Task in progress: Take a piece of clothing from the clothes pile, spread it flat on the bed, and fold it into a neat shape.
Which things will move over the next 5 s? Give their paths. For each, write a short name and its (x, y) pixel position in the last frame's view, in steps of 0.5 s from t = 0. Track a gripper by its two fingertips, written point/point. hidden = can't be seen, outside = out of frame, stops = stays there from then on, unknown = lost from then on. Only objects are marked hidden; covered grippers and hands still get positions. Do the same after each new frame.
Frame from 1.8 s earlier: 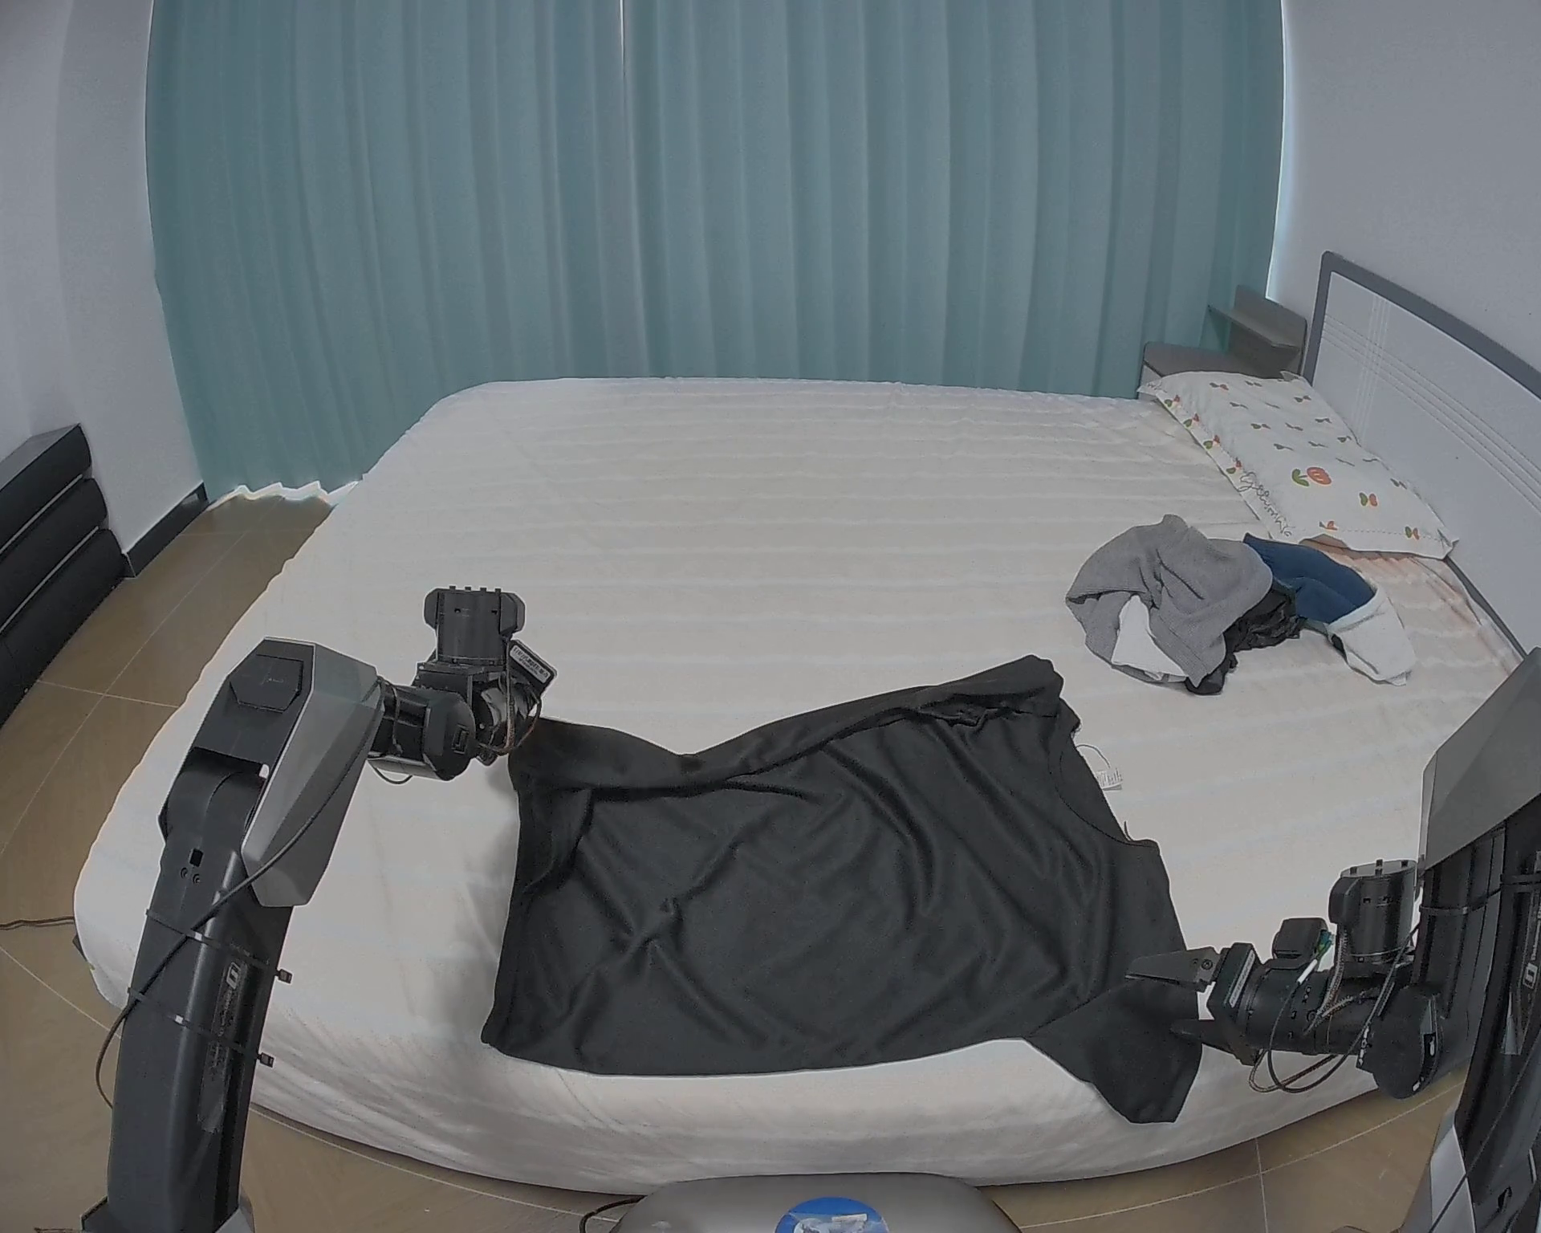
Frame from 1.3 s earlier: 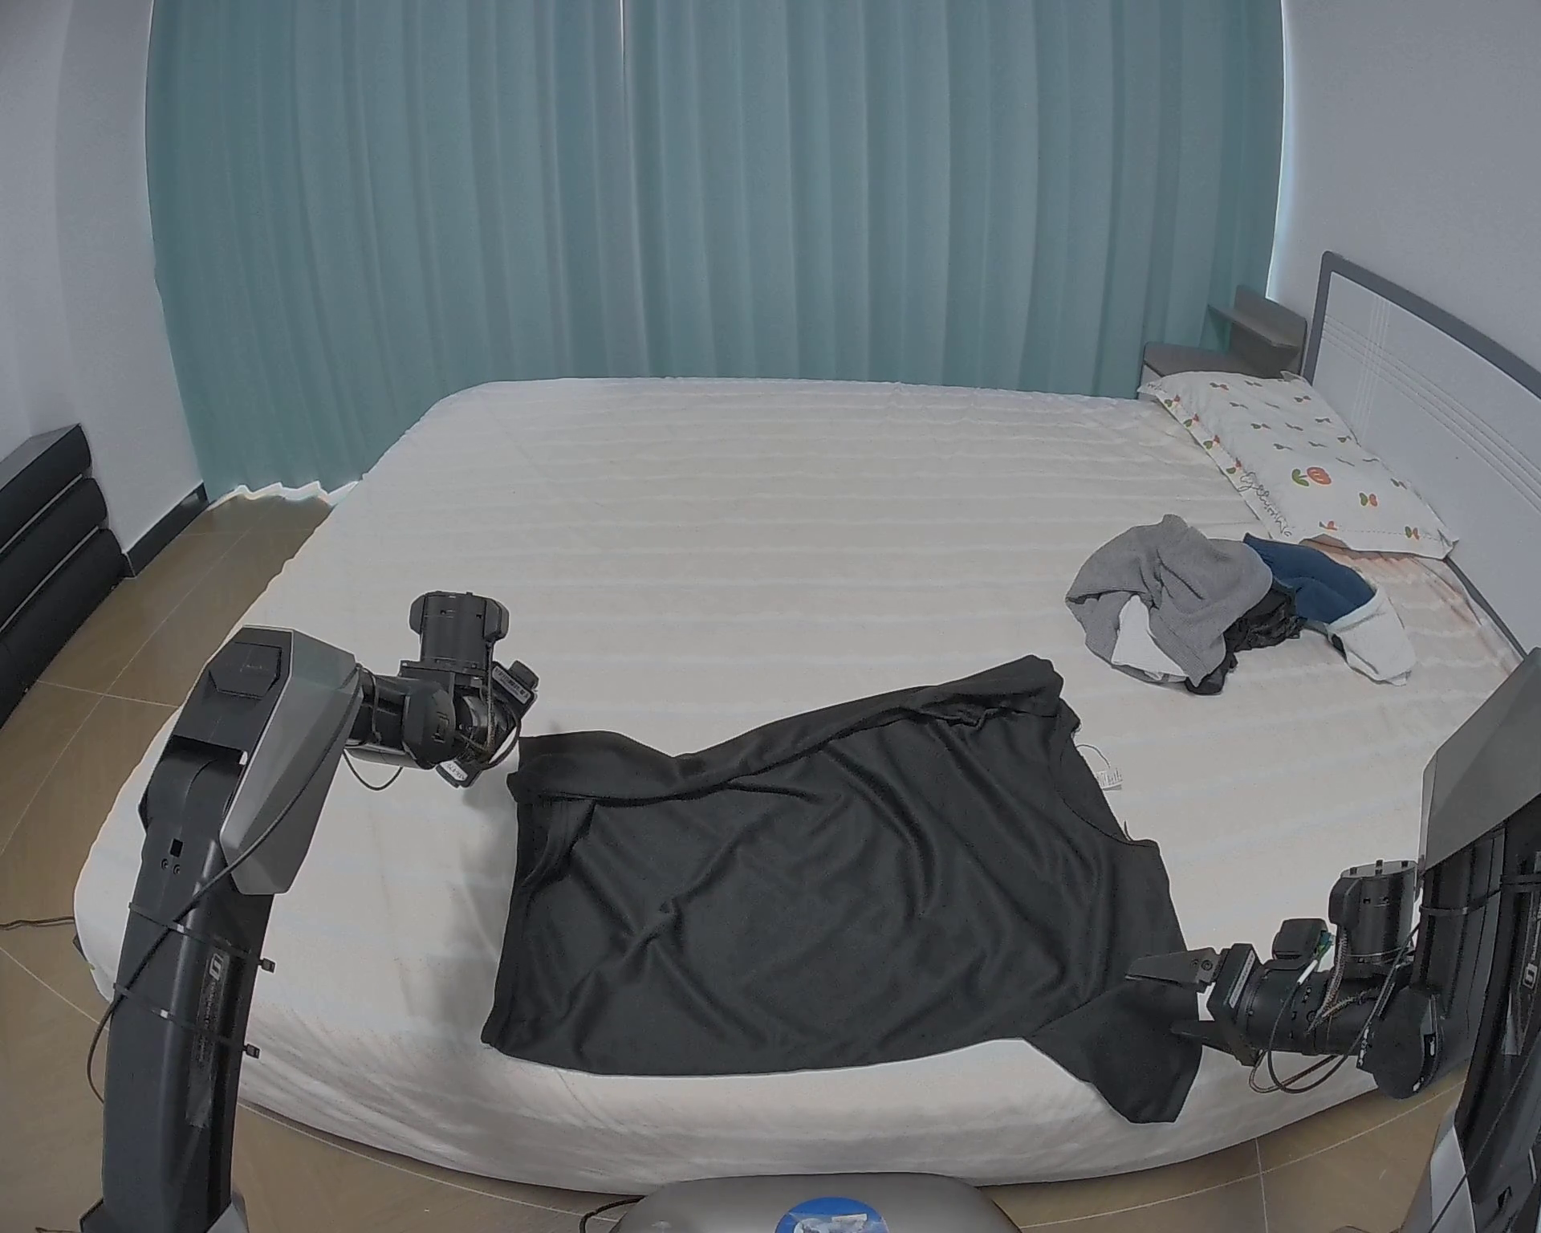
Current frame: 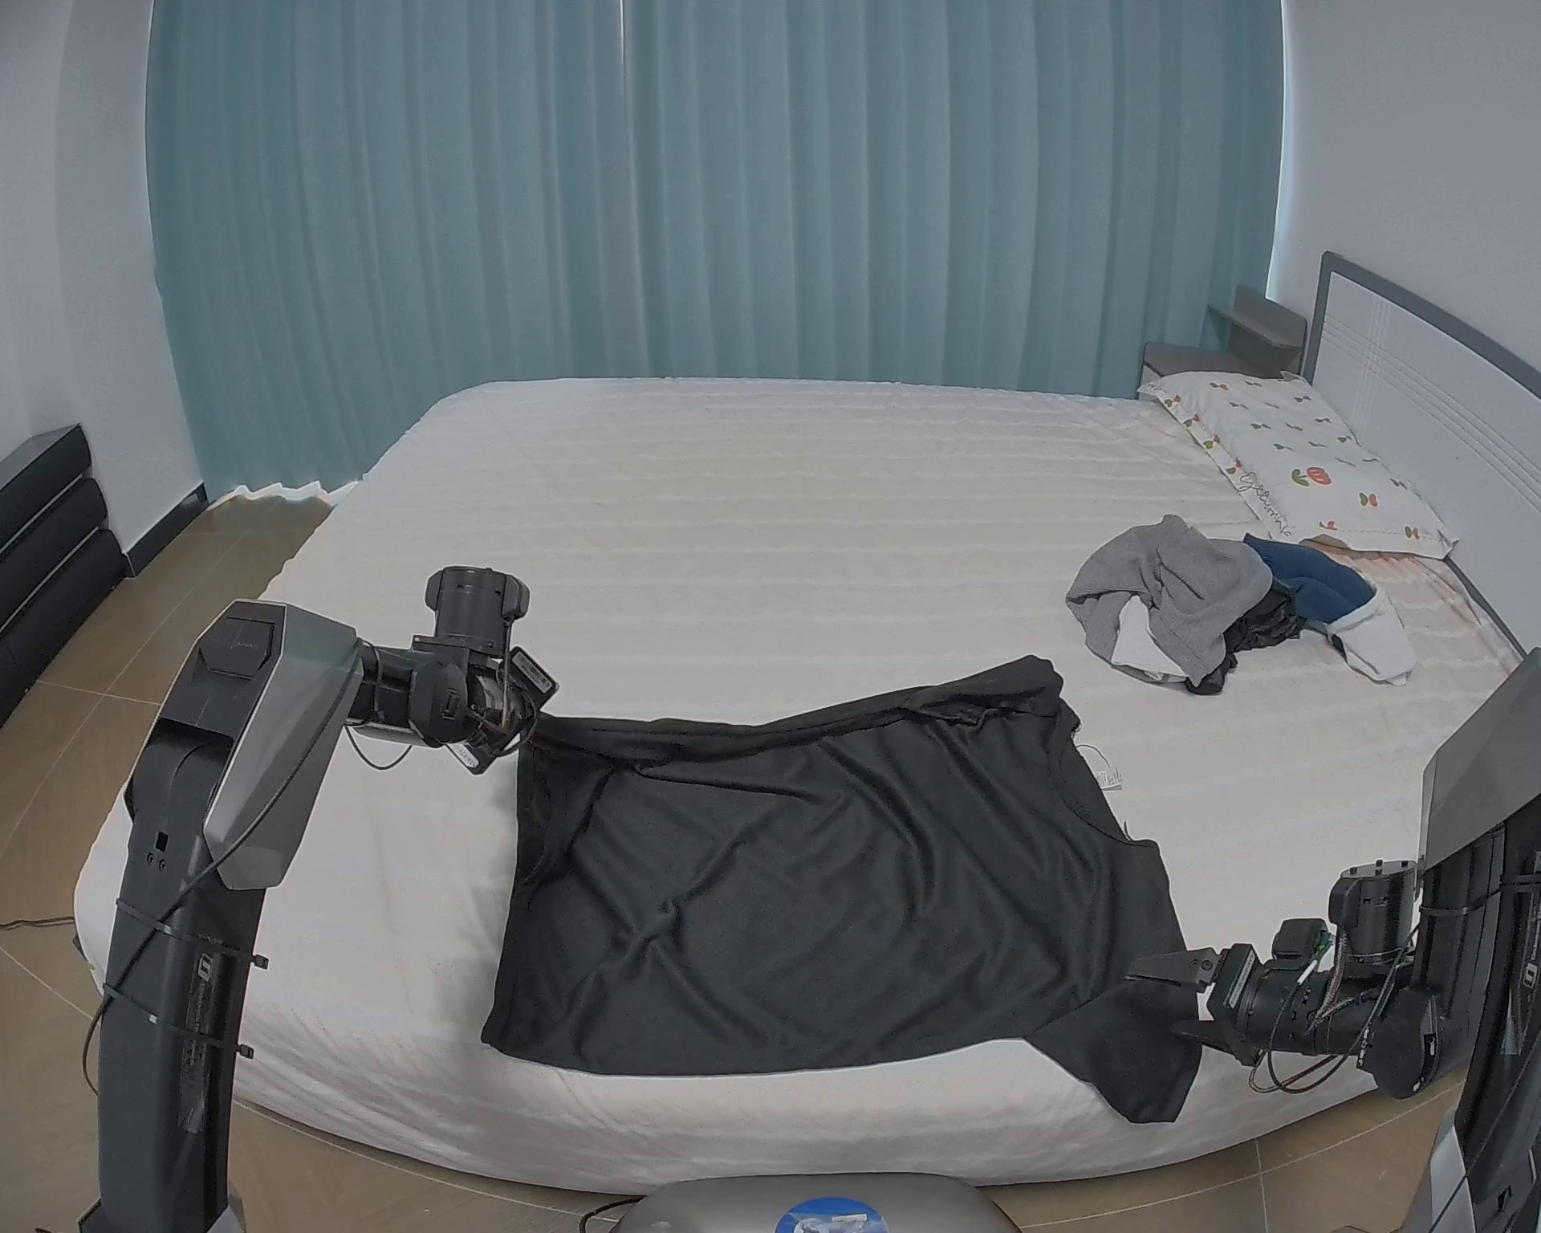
robot's left gripper: (515, 709)/(519, 705) (512, 657)/(515, 653) (485, 697)/(537, 626) (477, 770)/(534, 698) (462, 912)/(529, 840) (471, 1006)/(555, 951) (477, 1033)/(570, 987) (509, 1034)/(515, 1032) (441, 1049)/(447, 1048) (433, 1050)/(439, 1048) (437, 1023)/(443, 1021)
robot's right gripper: (1136, 960)/(1177, 1016) (1136, 960)/(1177, 1016) (1136, 960)/(1177, 1016) (1136, 960)/(1177, 1016) (1136, 961)/(1177, 1017) (1136, 962)/(1177, 1018) (1136, 963)/(1177, 1019) (1160, 940)/(1200, 997) (1171, 968)/(1223, 1006) (1129, 970)/(1190, 1003) (1161, 967)/(1164, 969)

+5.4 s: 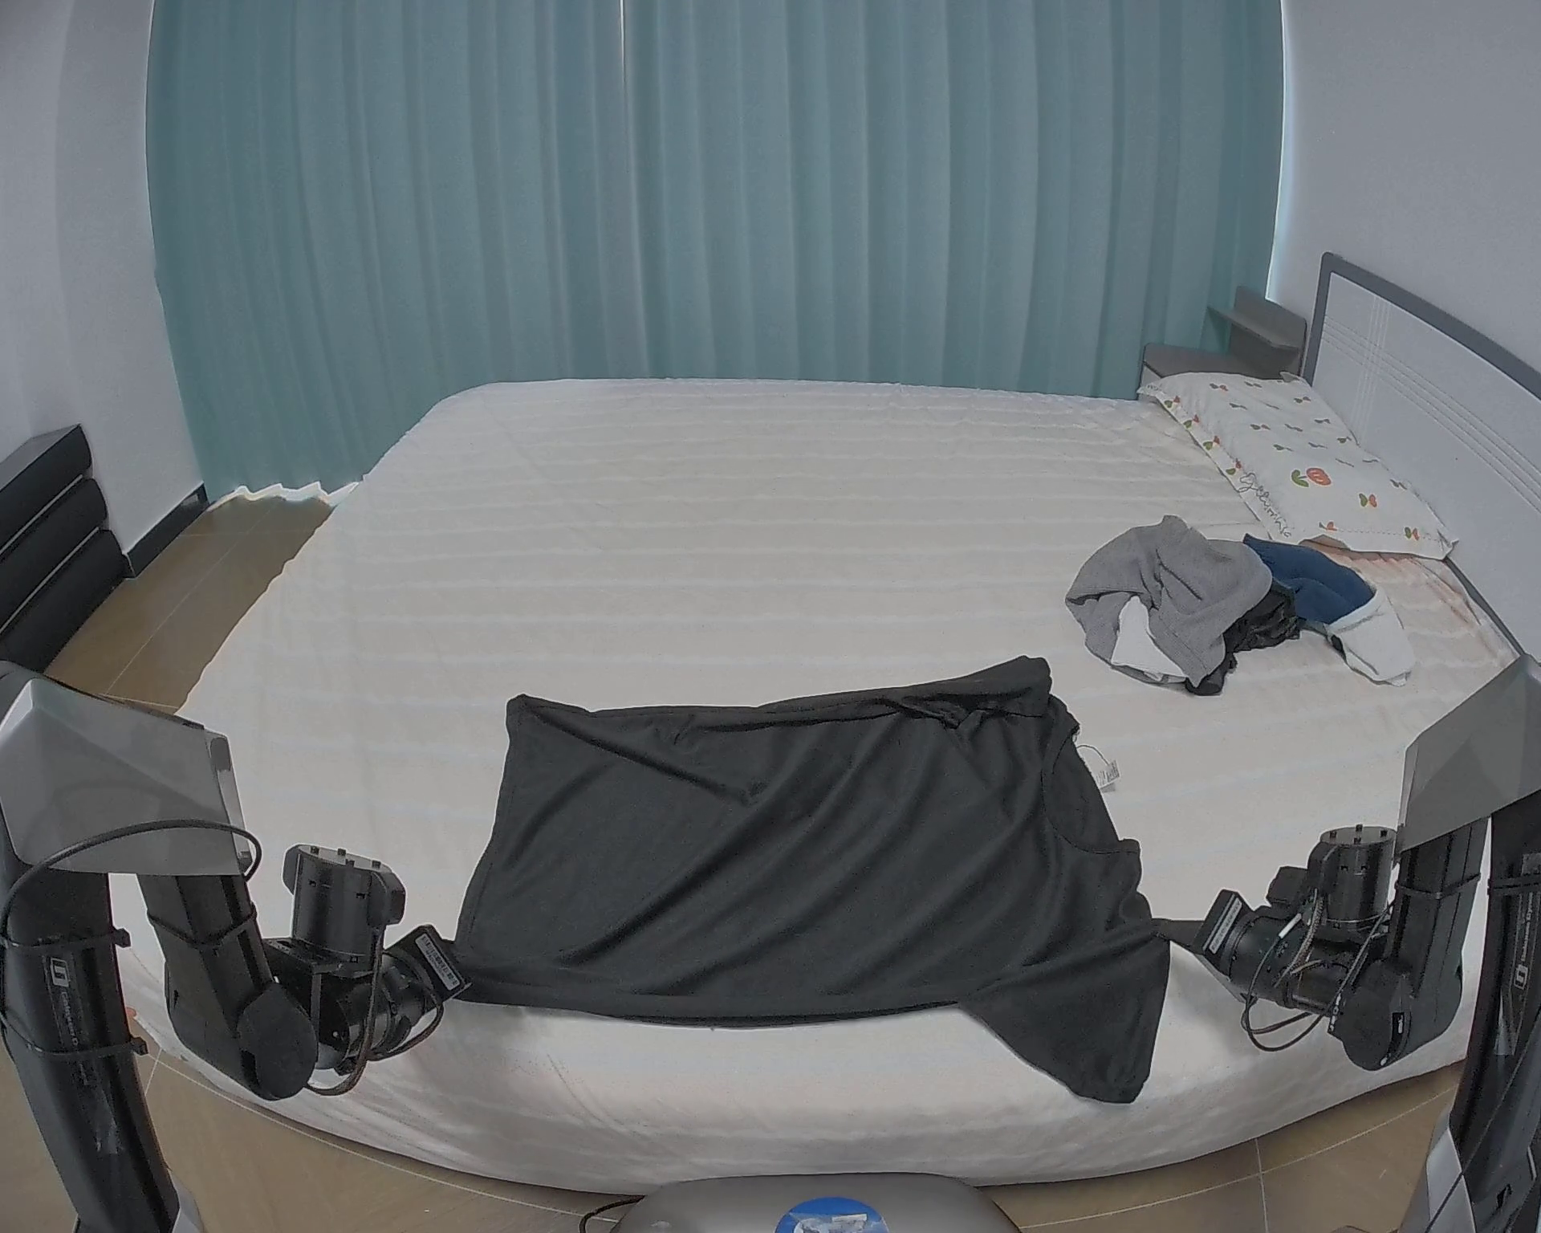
black T-shirt: (821, 865) (816, 855) (816, 855) (816, 855) (818, 858) (824, 877) (814, 901) (810, 904) (807, 908) (811, 910) (848, 912)
robot's left gripper: (435, 967)/(440, 963) (446, 953)/(450, 949) (453, 962)/(458, 958) (454, 964)/(458, 961) (453, 969)/(458, 965) (413, 961)/(418, 958) (381, 994)/(386, 993) (399, 1046)/(430, 1039) (379, 1043)/(475, 1018) (386, 1008)/(475, 968) (391, 1008)/(479, 967)
robot's right gripper: (1167, 906)/(1170, 909) (1143, 864)/(1149, 870) (1126, 885)/(1178, 932) (1088, 934)/(1146, 968) (1139, 986)/(1143, 987) (1192, 1045)/(1195, 1046) (1198, 1093)/(1202, 1093) (1191, 1061)/(1203, 1061) (1165, 985)/(1224, 1006) (1134, 927)/(1190, 955) (1094, 858)/(1154, 891)

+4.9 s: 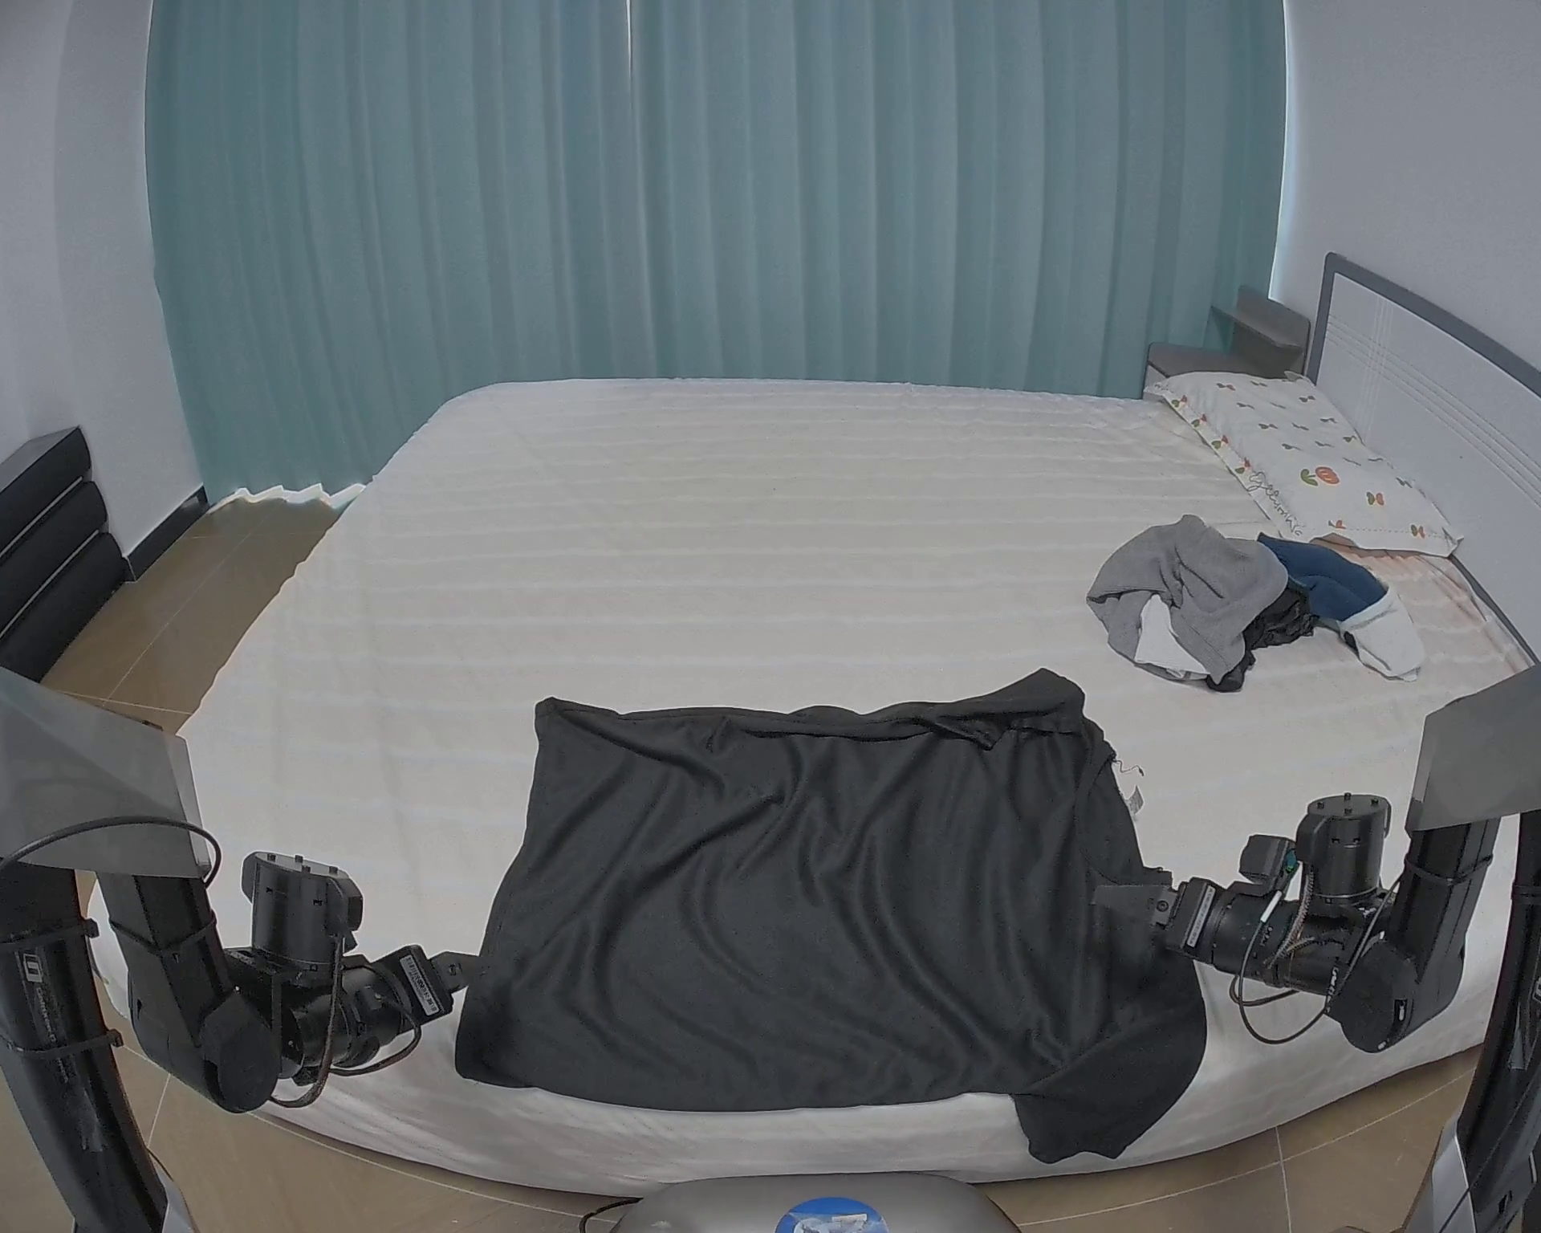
black T-shirt: (840, 910) (879, 920) (881, 973) (881, 973) (883, 969) stops
robot's left gripper: (387, 1007)/(476, 966) (411, 1012)/(494, 961) (431, 1008)/(511, 953) (437, 1012)/(517, 958) (438, 1014)/(519, 959) (438, 1014)/(519, 959) (440, 1010)/(518, 953) (440, 1010)/(519, 953) (441, 1011)/(520, 954) (441, 1011)/(519, 954) (442, 957)/(516, 893)
robot's right gripper: (1098, 877)/(1160, 906) (1078, 779)/(1138, 827) (1036, 702)/(1098, 757) (1022, 730)/(1088, 782) (1022, 669)/(1086, 722) (1023, 610)/(1080, 662) (996, 662)/(1058, 710) (1011, 716)/(1024, 725) (998, 666)/(1002, 669) (966, 636)/(1030, 679) (1005, 673)/(1069, 719)

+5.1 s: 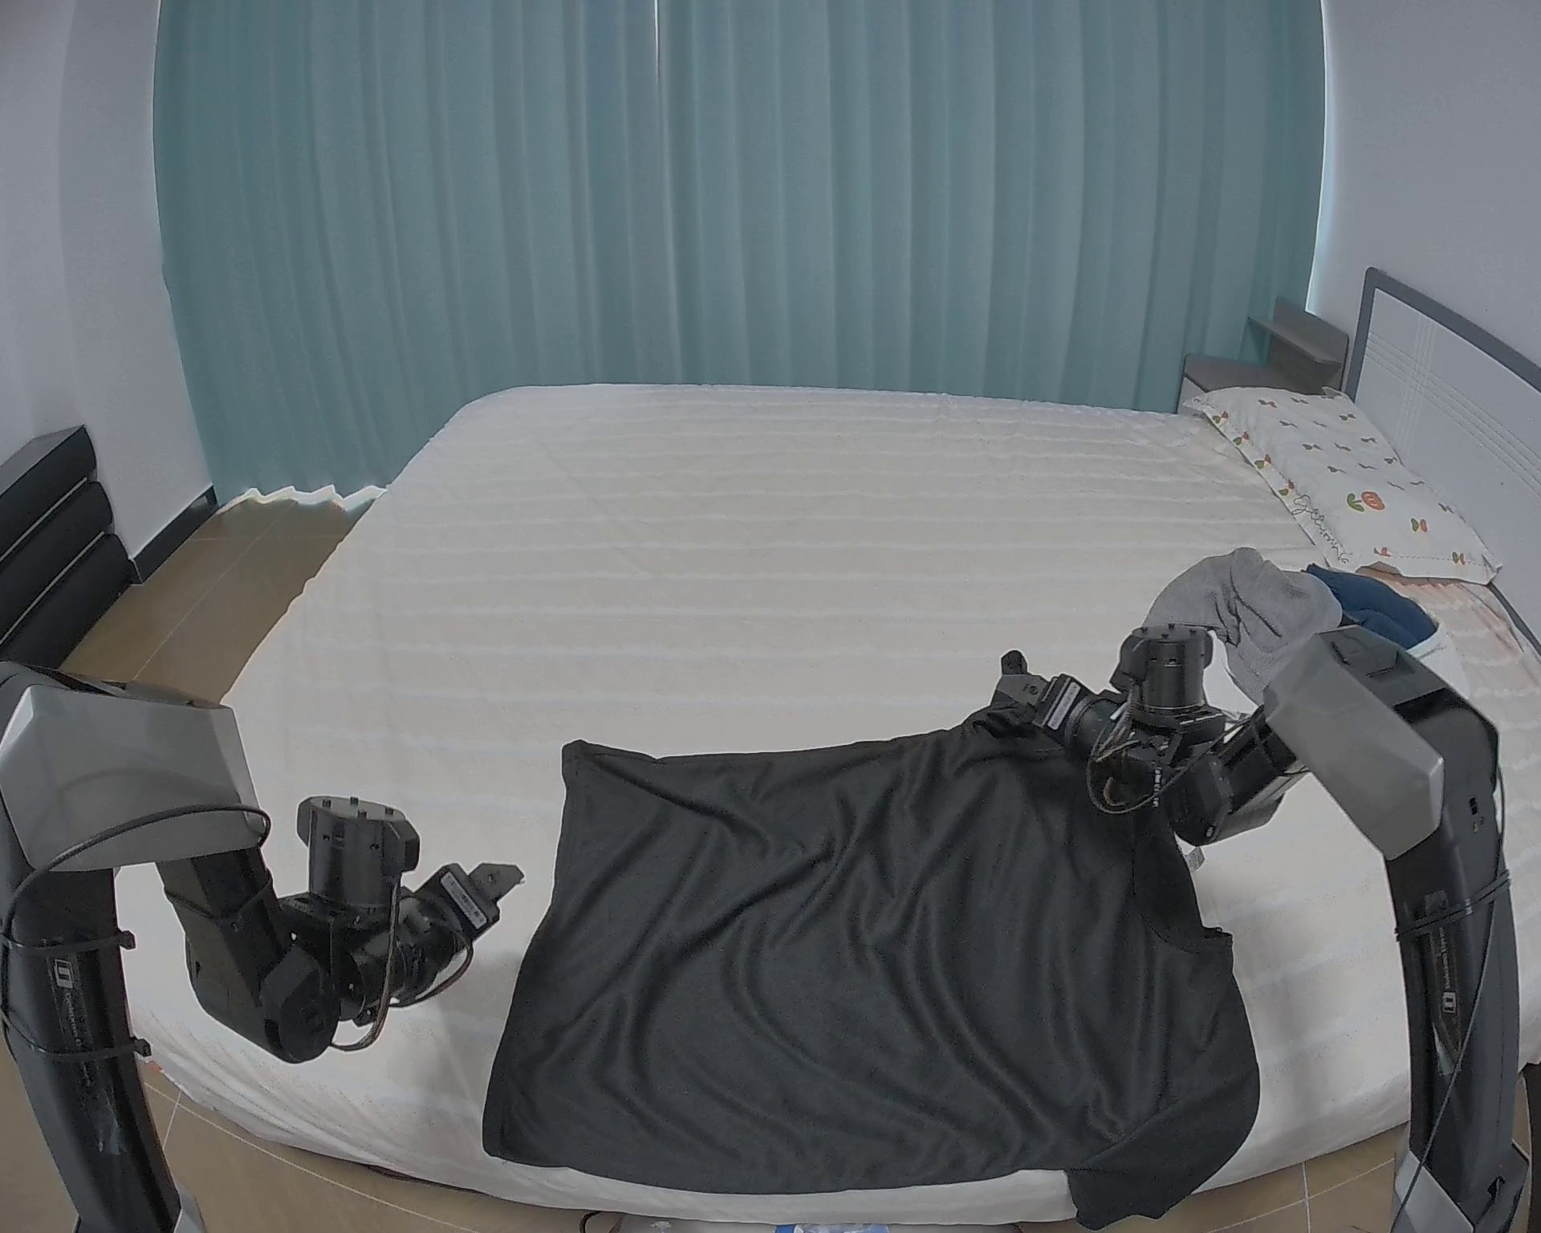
black T-shirt: (886, 961) (886, 961) (886, 961) (884, 959) (882, 957) (877, 950) (875, 947) (869, 945) (864, 941) stops
robot's left gripper: (444, 922)/(517, 857) (487, 769)/(556, 698) (542, 755)/(608, 691) (554, 779)/(619, 718) (569, 730)/(573, 726) (545, 711)/(548, 707) (537, 715)/(540, 711) (518, 715)/(521, 711) (521, 718)/(524, 714) (522, 706)/(525, 702) (529, 705)/(532, 702)
robot's right gripper: (1024, 667)/(1086, 716) (1105, 652)/(1153, 720) (1145, 671)/(1175, 746) (1146, 695)/(1172, 771) (1147, 694)/(1173, 769) (1132, 685)/(1176, 748) (1091, 680)/(1148, 727) (1081, 685)/(1137, 731) (1073, 698)/(1109, 725) (1111, 656)/(1114, 659) (1123, 640)/(1126, 643)

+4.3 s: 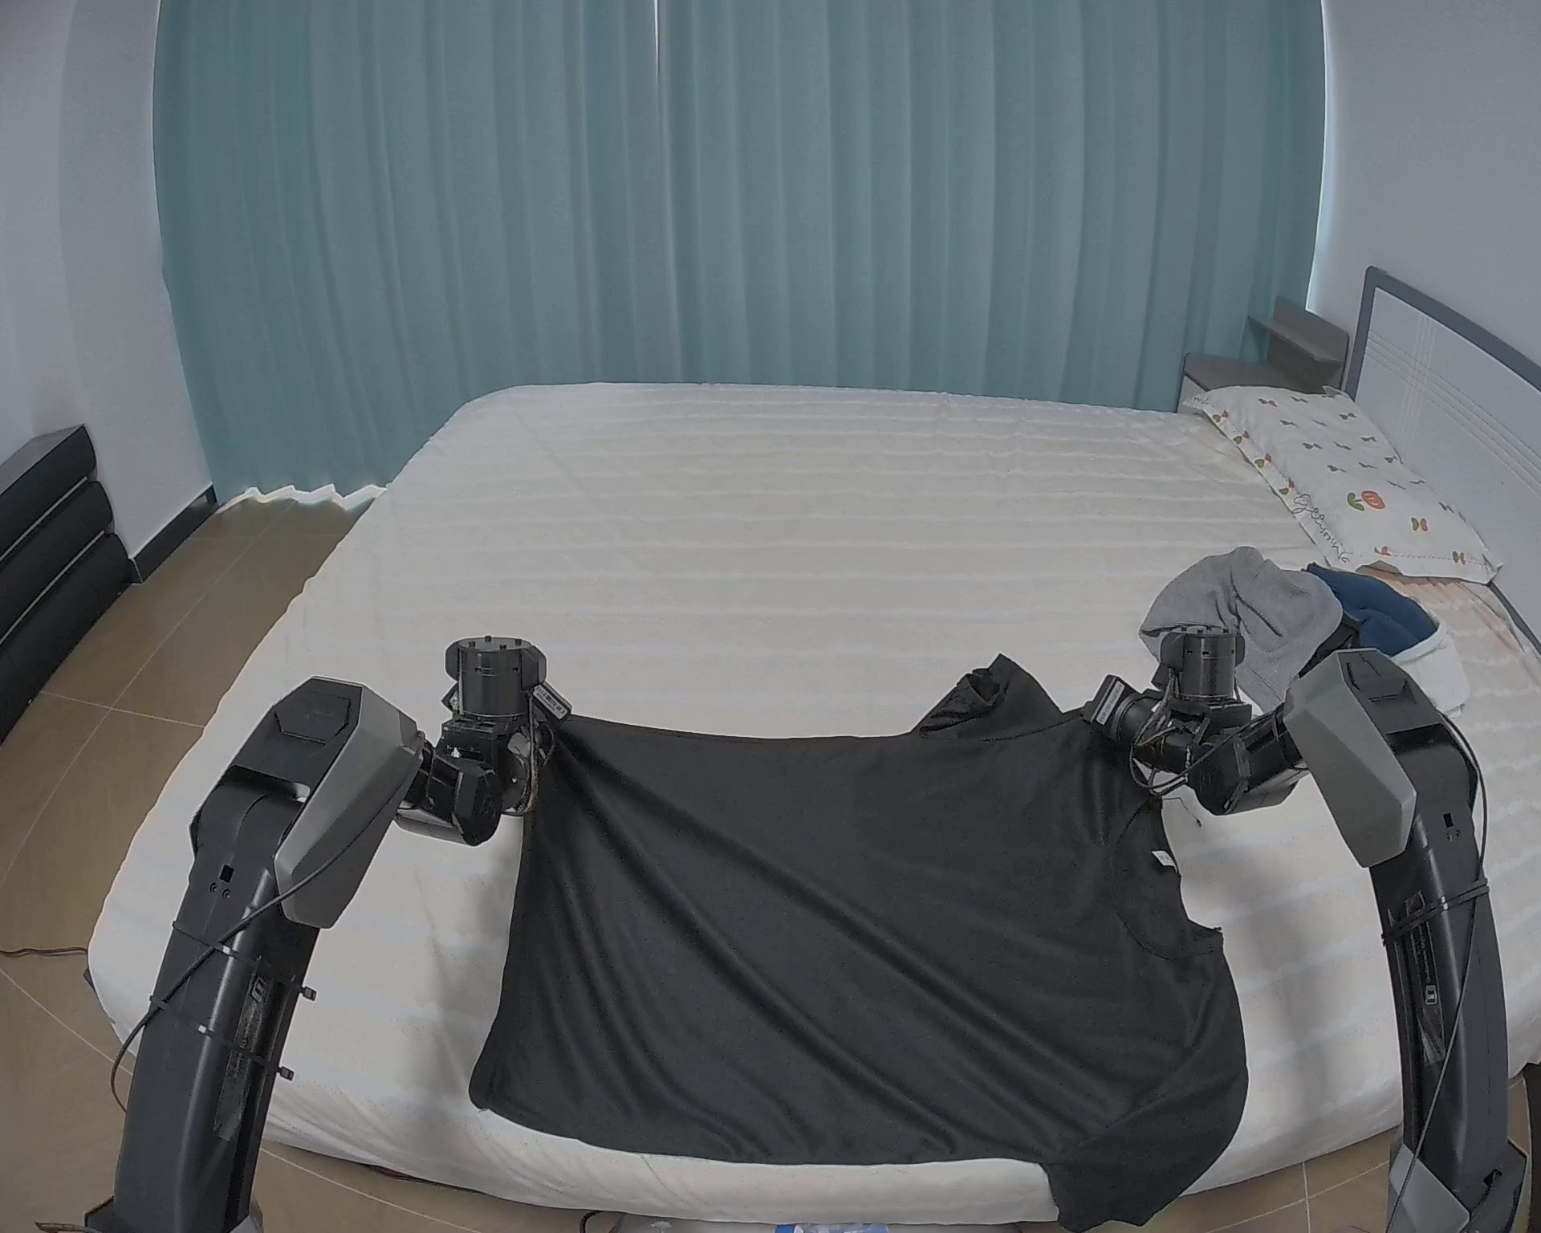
black T-shirt: (864, 939) (864, 932) (863, 925) (862, 920) (862, 920) (862, 920) (861, 916) (854, 894) (848, 872) (820, 875) (805, 871)
robot's left gripper: (522, 710)/(525, 706) (526, 707)/(529, 704) (530, 714)/(539, 705) (509, 745)/(569, 685) (487, 749)/(549, 685) (459, 840)/(529, 775) (446, 967)/(515, 900) (452, 988)/(521, 921) (465, 995)/(535, 927) (411, 1000)/(495, 949) (380, 996)/(463, 946)
robot's right gripper: (1099, 690)/(1102, 692) (1122, 628)/(1125, 631) (1117, 653)/(1126, 660) (1099, 632)/(1154, 682) (1119, 684)/(1173, 740) (1147, 771)/(1201, 830) (1161, 891)/(1201, 951) (1156, 939)/(1197, 1000) stops

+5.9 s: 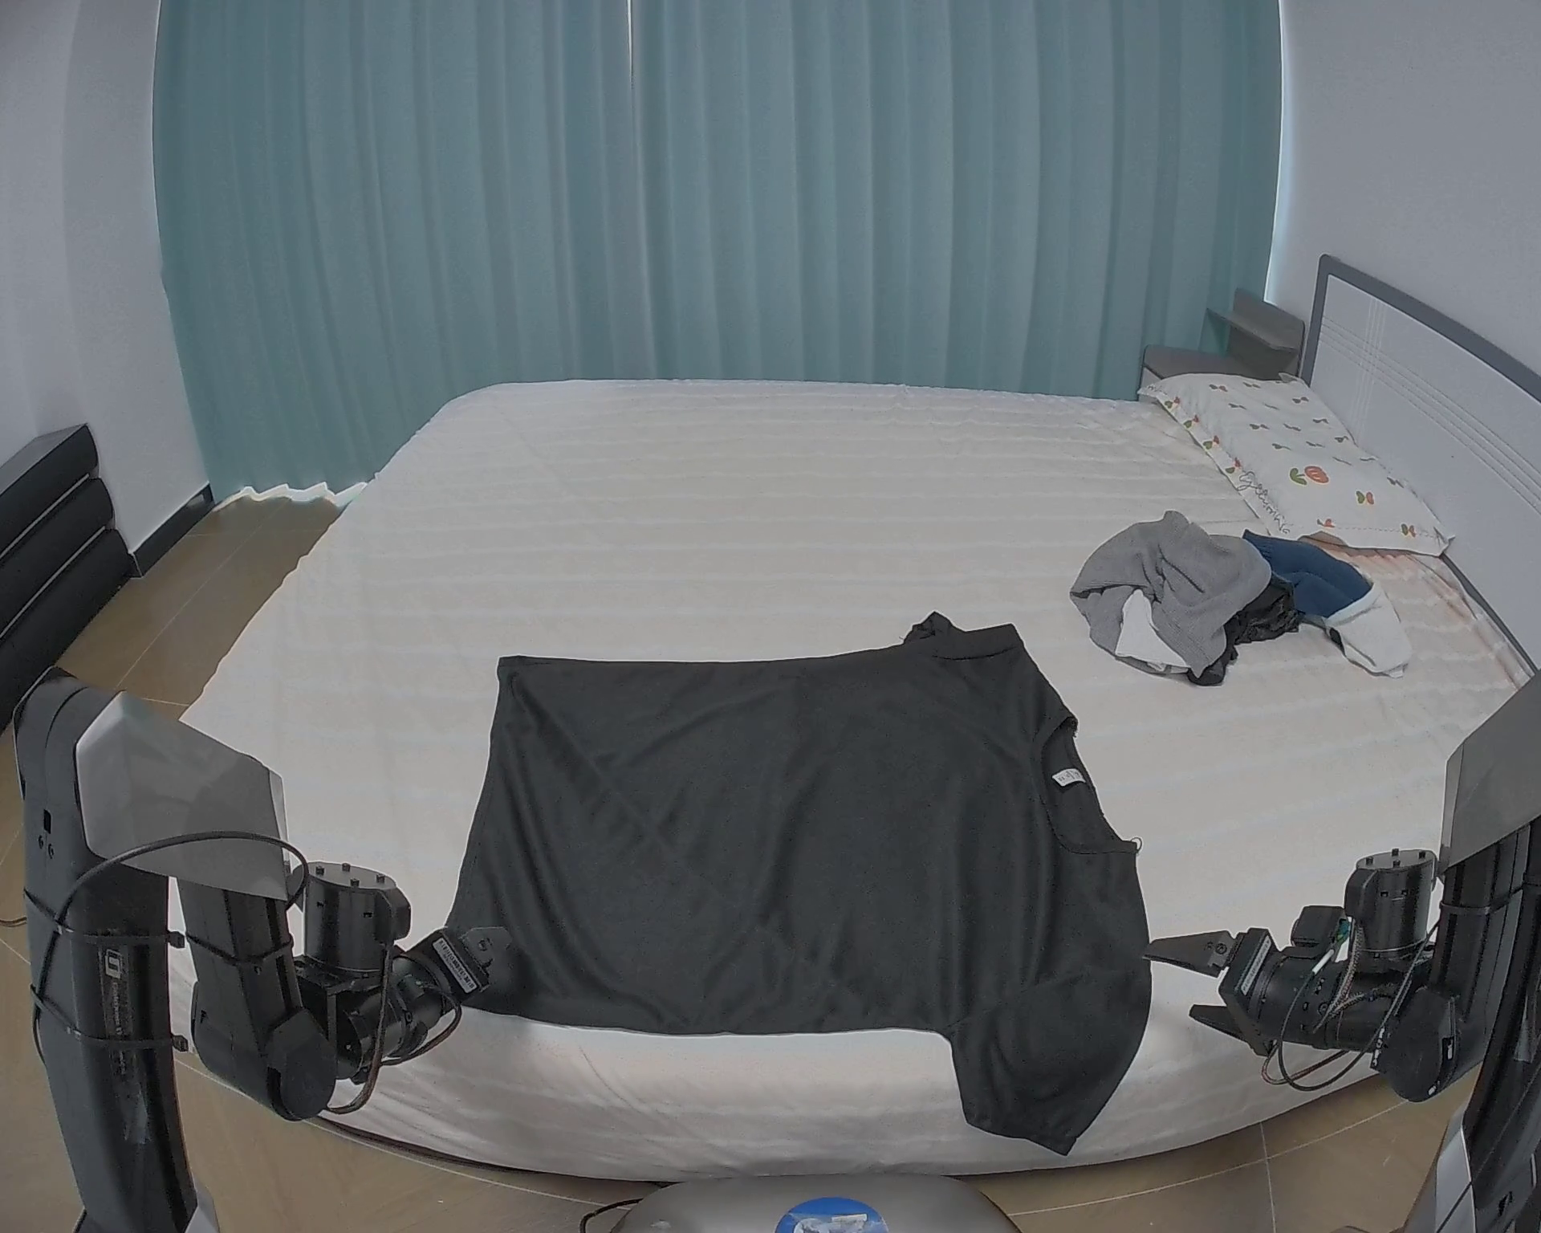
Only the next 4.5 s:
robot's left gripper: (426, 991)/(504, 939) (437, 994)/(442, 992) (410, 1010)/(414, 1008) (397, 993)/(401, 991) (391, 996)/(455, 957) (422, 998)/(503, 955) (447, 987)/(468, 976) (444, 985)/(448, 983) stops
robot's right gripper: (1153, 940)/(1196, 1000) (1155, 940)/(1198, 1000) (1157, 939)/(1201, 998) (1147, 966)/(1202, 1008) (1145, 972)/(1200, 1014) (1143, 972)/(1198, 1015) (1143, 971)/(1199, 1014) (1143, 967)/(1198, 1009) (1103, 936)/(1160, 974) (1093, 938)/(1156, 969)

